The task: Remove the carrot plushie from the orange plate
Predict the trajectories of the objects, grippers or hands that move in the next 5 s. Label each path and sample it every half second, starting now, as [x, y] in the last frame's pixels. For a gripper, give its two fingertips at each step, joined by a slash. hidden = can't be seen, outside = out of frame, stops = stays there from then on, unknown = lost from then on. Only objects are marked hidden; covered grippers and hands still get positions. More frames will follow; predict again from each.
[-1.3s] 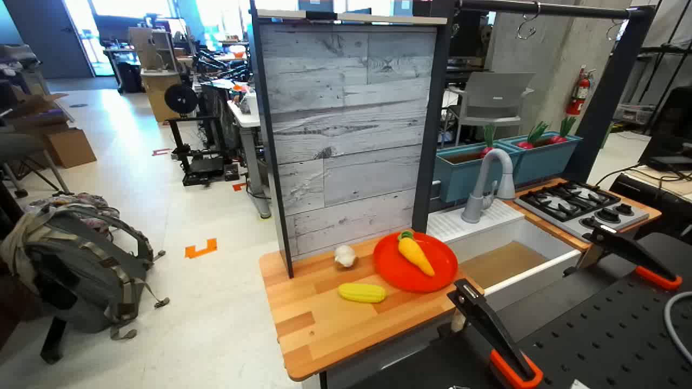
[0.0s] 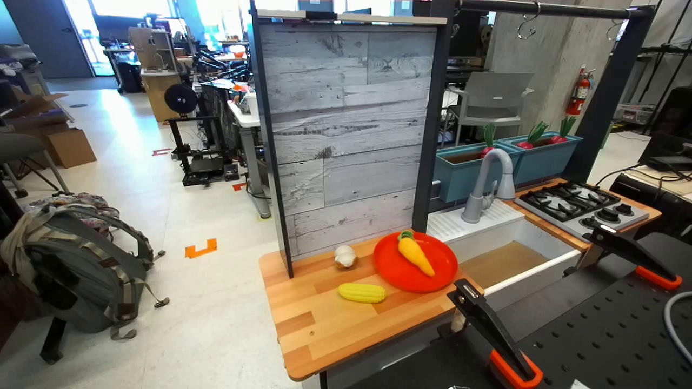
orange carrot plushie: [414, 253] [414, 253] [414, 253] [414, 253] [414, 253] [414, 253] [415, 253] [418, 252] [421, 251] [425, 248] [425, 234]
gripper: outside outside [577, 27]/[513, 23] [527, 109]/[473, 108] [488, 167]/[441, 163] [467, 211]/[425, 210] [460, 244]/[420, 244] [450, 256]/[412, 259] [443, 261]/[417, 264] [432, 260]/[426, 261] [431, 248]/[427, 249]

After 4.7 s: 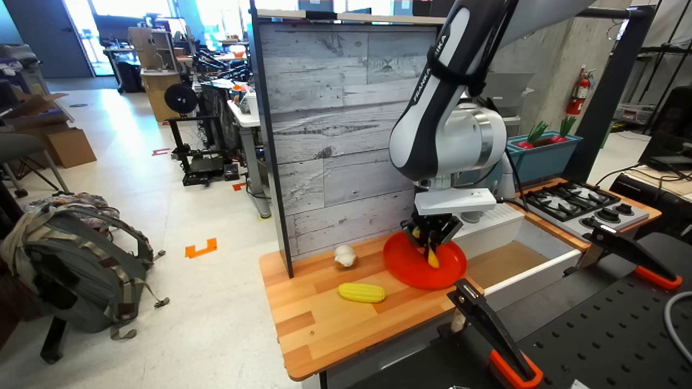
orange carrot plushie: [426, 246] [423, 228] [393, 209] [367, 223] [360, 243] [358, 244] [363, 248] [372, 254] [378, 260] [379, 263] [379, 266]
gripper: [431, 258]/[427, 259] [428, 240]/[424, 241] [397, 221]/[393, 222] [372, 235]/[368, 236] [366, 255]/[361, 256] [363, 256]/[359, 257] [369, 259]/[365, 260] [381, 267]/[377, 268] [388, 272]/[384, 273] [395, 269]/[375, 275] [394, 252]/[355, 263]

